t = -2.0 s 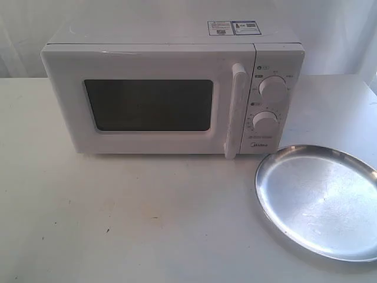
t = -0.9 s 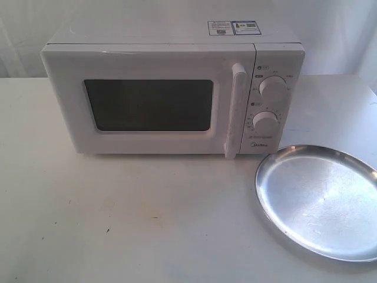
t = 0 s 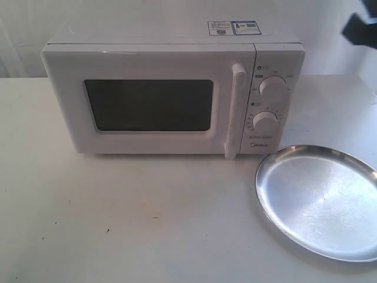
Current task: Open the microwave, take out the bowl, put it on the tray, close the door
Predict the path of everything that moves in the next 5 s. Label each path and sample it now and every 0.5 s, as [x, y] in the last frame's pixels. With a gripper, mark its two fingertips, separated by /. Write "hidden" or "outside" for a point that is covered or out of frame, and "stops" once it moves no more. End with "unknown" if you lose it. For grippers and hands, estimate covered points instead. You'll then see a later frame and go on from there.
robot's right gripper: outside [261, 93]/[261, 93] [257, 103]/[257, 103] [245, 118]/[254, 108] [215, 139]/[227, 125] [207, 143]/[220, 125] [205, 144]/[218, 125] [205, 142]/[219, 123] [219, 137]/[231, 118] [223, 120]/[234, 104] [224, 117]/[232, 105]

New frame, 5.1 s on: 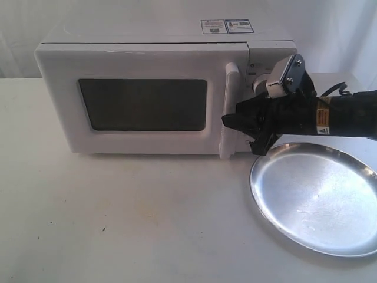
white microwave door: [146, 99] [145, 102] [145, 102] [147, 106] [148, 104] [148, 104] [147, 106] [139, 119] [128, 134] [93, 151] [44, 168]
robot's right gripper: [223, 117]/[230, 106] [214, 120]/[218, 114] [210, 131]/[218, 118] [227, 123]/[241, 111] [288, 104]/[290, 103] [284, 60]/[284, 60] [241, 84]/[241, 84] [230, 84]/[230, 84] outside [205, 69]/[205, 69] [97, 162]/[97, 162]

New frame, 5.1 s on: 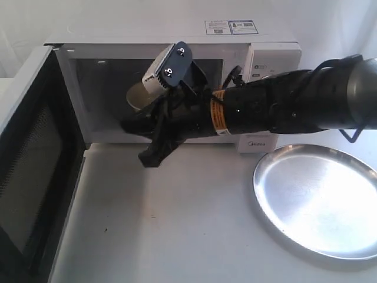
white microwave door: [34, 171] [31, 171] [31, 171] [31, 171] [31, 171] [31, 171] [31, 171] [31, 171] [31, 171] [39, 175] [115, 137]
cream bowl: [156, 101] [156, 101] [163, 96] [142, 95] [137, 126] [239, 170] [303, 187] stops
robot's right gripper: [118, 128]/[118, 128] [126, 107]/[140, 92] [129, 125]/[145, 108] [136, 96]/[138, 95] [99, 145]/[101, 144] [200, 177]/[202, 175] [285, 179]/[300, 170] [165, 107]/[175, 97] outside outside [76, 35]/[76, 35]

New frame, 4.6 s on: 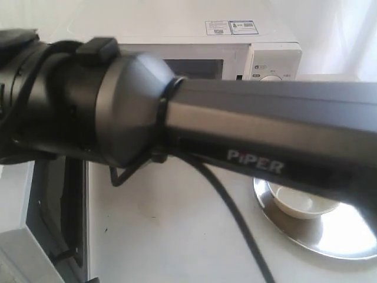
white microwave door: [42, 177] [133, 127] [142, 111] [150, 98] stops
robot's right gripper: outside [104, 24]/[104, 24] [197, 15]/[197, 15] [237, 2]/[237, 2] [289, 103]/[289, 103] [314, 137]/[314, 137] [319, 132]/[319, 132] outside outside outside outside

